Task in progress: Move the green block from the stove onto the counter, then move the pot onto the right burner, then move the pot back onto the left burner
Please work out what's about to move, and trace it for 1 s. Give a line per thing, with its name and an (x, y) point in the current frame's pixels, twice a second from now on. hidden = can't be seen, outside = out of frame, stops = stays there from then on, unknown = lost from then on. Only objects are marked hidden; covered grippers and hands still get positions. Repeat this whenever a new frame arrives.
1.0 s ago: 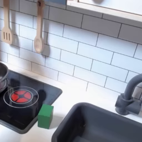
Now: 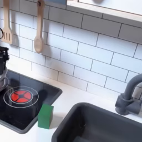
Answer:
gripper: outside (3, 74) (8, 90)

